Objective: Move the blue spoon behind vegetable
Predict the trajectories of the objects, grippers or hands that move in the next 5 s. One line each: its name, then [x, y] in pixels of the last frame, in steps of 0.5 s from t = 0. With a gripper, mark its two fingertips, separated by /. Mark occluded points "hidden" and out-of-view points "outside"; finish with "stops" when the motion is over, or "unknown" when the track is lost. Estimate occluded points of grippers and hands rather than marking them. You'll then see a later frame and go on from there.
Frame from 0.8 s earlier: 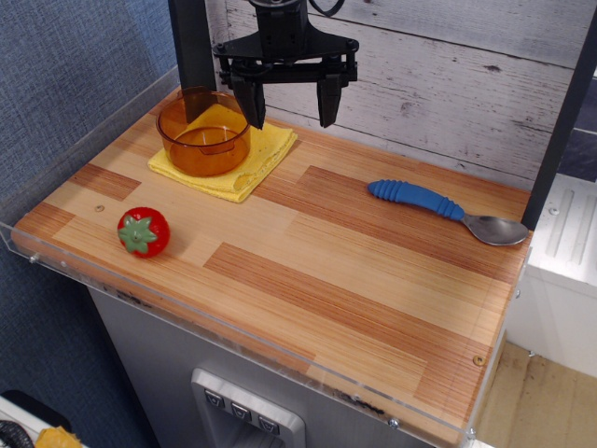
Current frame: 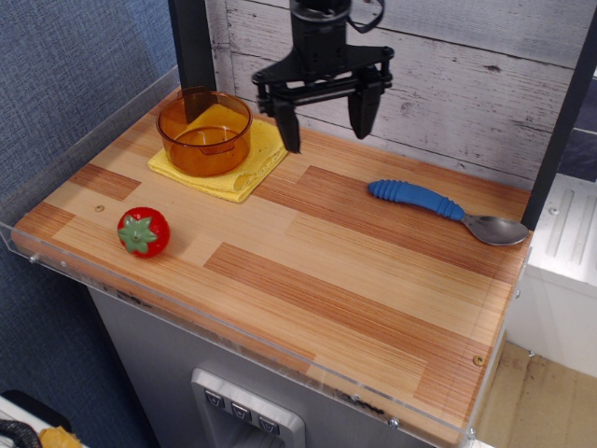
blue-handled spoon: [448, 211] [448, 211] [448, 211] [448, 211] [448, 211] [445, 213] [443, 216] [428, 220] [397, 221] [341, 230] [308, 240]
black robot gripper: [295, 152]/[361, 138] [330, 168]/[386, 146] [365, 183]/[411, 154] [401, 199]/[436, 163] [411, 209]/[445, 173] [416, 218]/[440, 189] [420, 228]/[436, 206] [403, 230]/[423, 209] [369, 224]/[396, 208] [317, 226]/[352, 221] [291, 235]/[327, 239]

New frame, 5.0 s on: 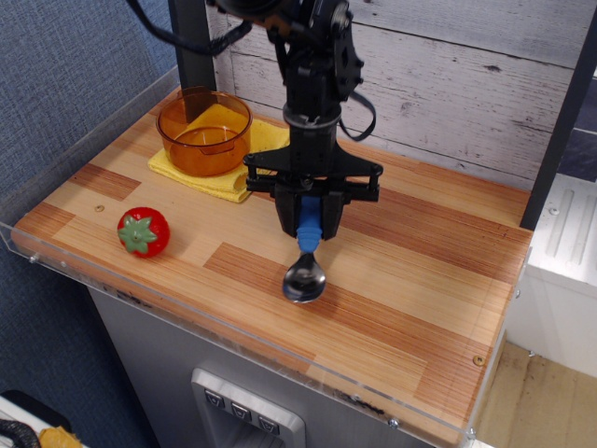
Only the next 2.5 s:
blue-handled spoon: [308, 240] [273, 266] [259, 271] stops
black robot gripper: [291, 235]/[327, 239] [260, 256]/[295, 264] [246, 258]/[280, 266] [251, 254]/[306, 264] [296, 228]/[361, 241] [332, 207]/[405, 222]

